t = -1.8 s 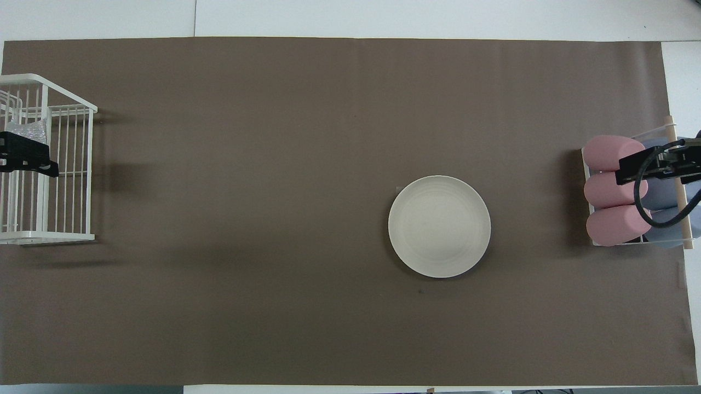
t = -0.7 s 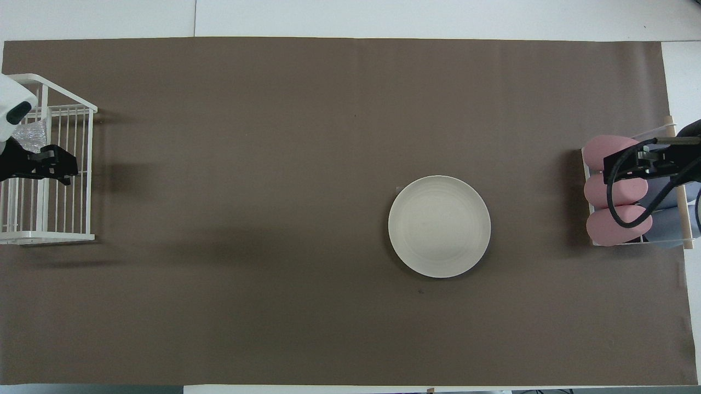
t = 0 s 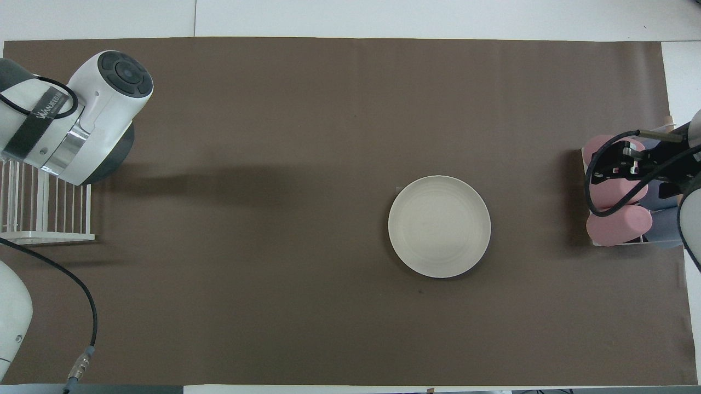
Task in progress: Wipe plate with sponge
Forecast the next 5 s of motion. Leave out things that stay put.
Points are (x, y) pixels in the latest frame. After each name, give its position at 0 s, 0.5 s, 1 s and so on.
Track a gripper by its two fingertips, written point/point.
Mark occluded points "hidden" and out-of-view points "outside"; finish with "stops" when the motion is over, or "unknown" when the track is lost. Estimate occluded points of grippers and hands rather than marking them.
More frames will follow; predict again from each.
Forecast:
silver mesh sponge: hidden hidden hidden hidden (23, 172) (61, 190) (119, 201) (196, 220) (238, 240) (252, 253) (252, 253)
robot's left gripper: (76, 155)/(19, 146) (65, 145)/(7, 135) (50, 147)/(21, 142) (32, 143)/(29, 143) (34, 166)/(31, 166) (53, 182)/(51, 184) (128, 191)/(127, 193) (193, 217)/(193, 218) (230, 240)/(231, 240) (243, 247)/(244, 247) (243, 248)/(244, 248)
robot's right gripper: (661, 189)/(596, 177) (593, 199)/(533, 171) (548, 192)/(497, 154) (473, 180)/(432, 132) (445, 197)/(408, 146) (426, 218)/(387, 165) (378, 244)/(353, 184) (299, 270)/(285, 207) (272, 281)/(261, 221) (266, 282)/(256, 225) (268, 275)/(260, 224)

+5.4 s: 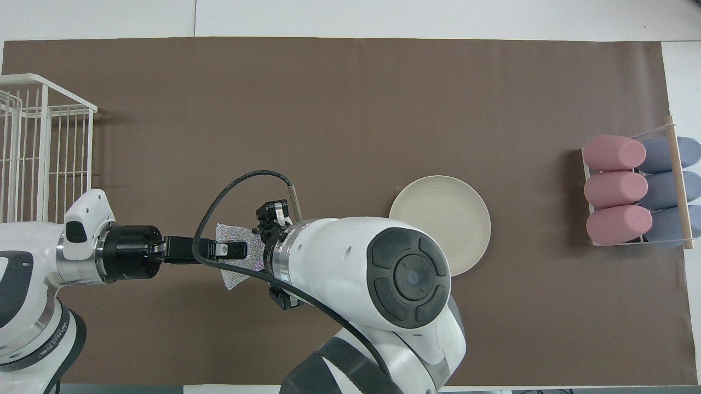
silver mesh sponge: (252, 254) (253, 257) (272, 256) (395, 235) (417, 243) (436, 244) (448, 236) (428, 242) (429, 239) (448, 229) (454, 225)
robot's left gripper: (244, 250)/(245, 250) (244, 252)/(246, 252) (231, 251)/(241, 256) (225, 250)/(222, 256) (185, 247)/(159, 256) (163, 247)/(127, 254) (159, 244)/(121, 250) (158, 242)/(121, 248) stops
robot's right gripper: (266, 254)/(262, 240) (265, 250)/(264, 244) (324, 225)/(322, 220) (406, 224)/(403, 221) (425, 240)/(423, 237) (447, 231)/(444, 228) (458, 226)/(455, 223) (415, 242)/(412, 239) (436, 228)/(433, 225) (454, 218)/(452, 215) (460, 212)/(457, 209)

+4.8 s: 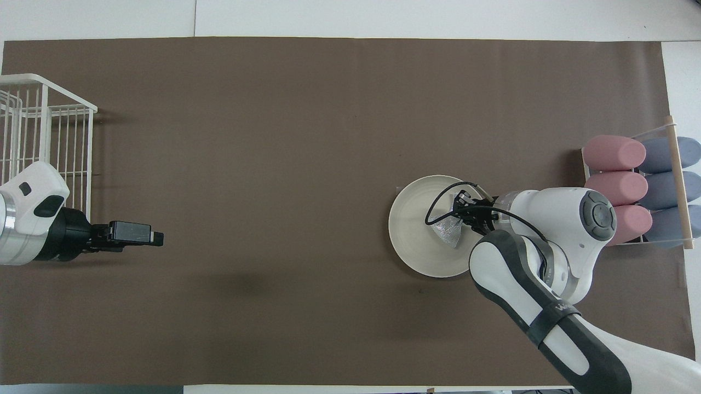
silver mesh sponge: (450, 228) (451, 226) (418, 240) (399, 240) (360, 239) (331, 248) (299, 250) (287, 253) (287, 253) (286, 254) (280, 253)
robot's left gripper: (160, 238)/(122, 245) (159, 236)/(121, 243) (157, 234)/(119, 242) (158, 235)/(120, 243) (171, 227)/(141, 241) (191, 204)/(182, 229) (225, 217)/(228, 238) (259, 243)/(259, 258) (272, 248)/(271, 257) stops
robot's right gripper: (460, 212)/(457, 210) (456, 213)/(454, 211) (417, 231)/(415, 228) (407, 233)/(404, 230) (367, 230)/(365, 226) (349, 241)/(346, 235) (308, 248)/(307, 242) (302, 250)/(300, 244) (302, 250)/(300, 244) (302, 251)/(300, 243) (315, 262)/(303, 214)

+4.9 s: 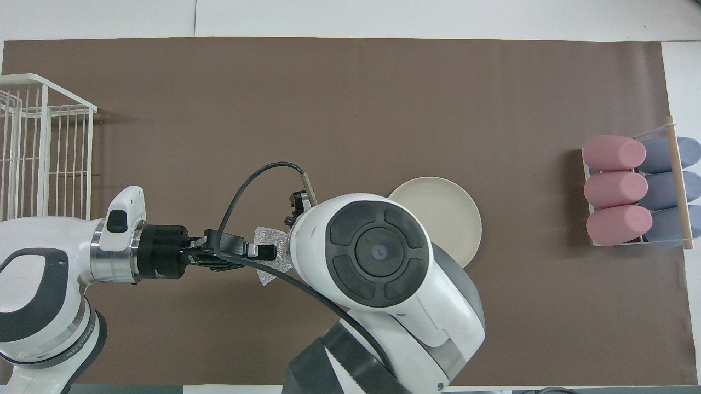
silver mesh sponge: (285, 254) (248, 249) (198, 240) (152, 237) (97, 239) hidden hidden hidden hidden hidden hidden
robot's left gripper: (273, 251)/(273, 252) (221, 245)/(221, 246) (184, 235)/(182, 236) (155, 232)/(153, 233) (110, 234)/(107, 235) (34, 217)/(30, 217) outside (1, 165)/outside (20, 158)/(17, 158) (28, 159)/(25, 158) (48, 158)/(9, 156)
robot's right gripper: (309, 264)/(300, 221) (439, 221)/(402, 175) (575, 210)/(521, 187) (619, 184)/(563, 180) (652, 175)/(595, 180) (651, 176)/(594, 181) (660, 171)/(602, 178) (678, 171)/(620, 176) (674, 174)/(616, 179) (674, 175)/(615, 177) (670, 174)/(611, 176)

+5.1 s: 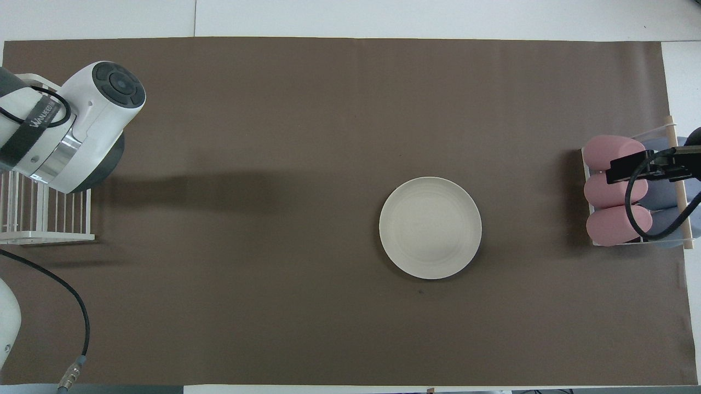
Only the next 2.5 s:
robot's left gripper: (55, 158)/(3, 155) (52, 153)/outside (19, 177)/outside (54, 194)/outside (56, 174)/outside (50, 166)/outside

